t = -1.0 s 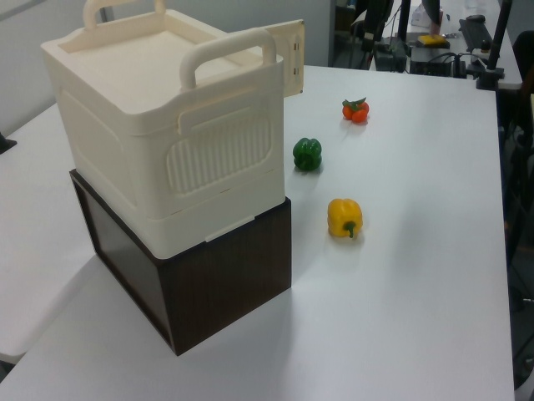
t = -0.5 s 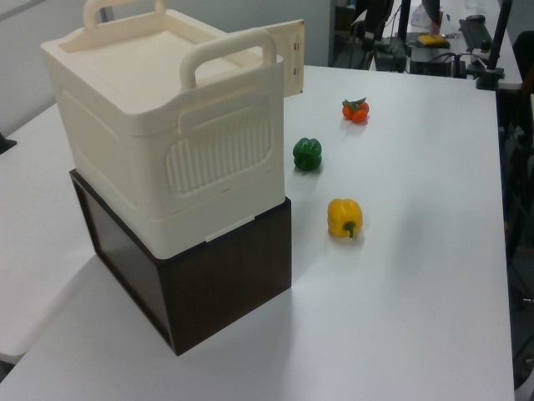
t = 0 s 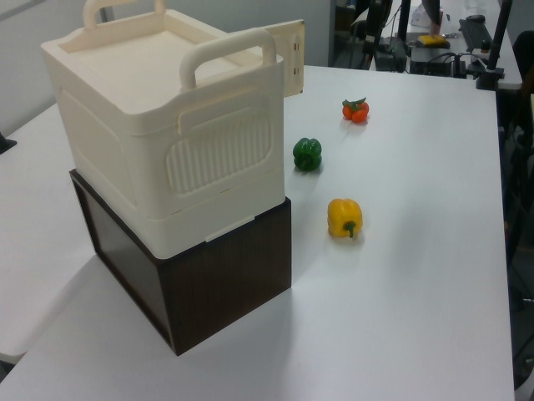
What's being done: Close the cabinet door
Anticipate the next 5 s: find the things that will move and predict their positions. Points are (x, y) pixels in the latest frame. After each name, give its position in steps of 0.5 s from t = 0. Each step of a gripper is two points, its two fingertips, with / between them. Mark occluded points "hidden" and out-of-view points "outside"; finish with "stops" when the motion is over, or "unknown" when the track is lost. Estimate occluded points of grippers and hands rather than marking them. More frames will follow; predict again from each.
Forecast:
cream plastic cabinet door: (257, 66) (257, 66) (257, 66) (257, 66) (264, 73) (266, 81) (254, 95) hidden hidden hidden hidden
black robot gripper: (367, 52)/(370, 48) (353, 36)/(356, 33) (316, 15)/(319, 12) (278, 39)/(281, 35) (263, 53)/(266, 49) (263, 70)/(266, 66) (262, 85)/(266, 82) (258, 96)/(262, 92) (258, 101)/(261, 98) (292, 110)/(295, 106) (347, 93)/(351, 89)

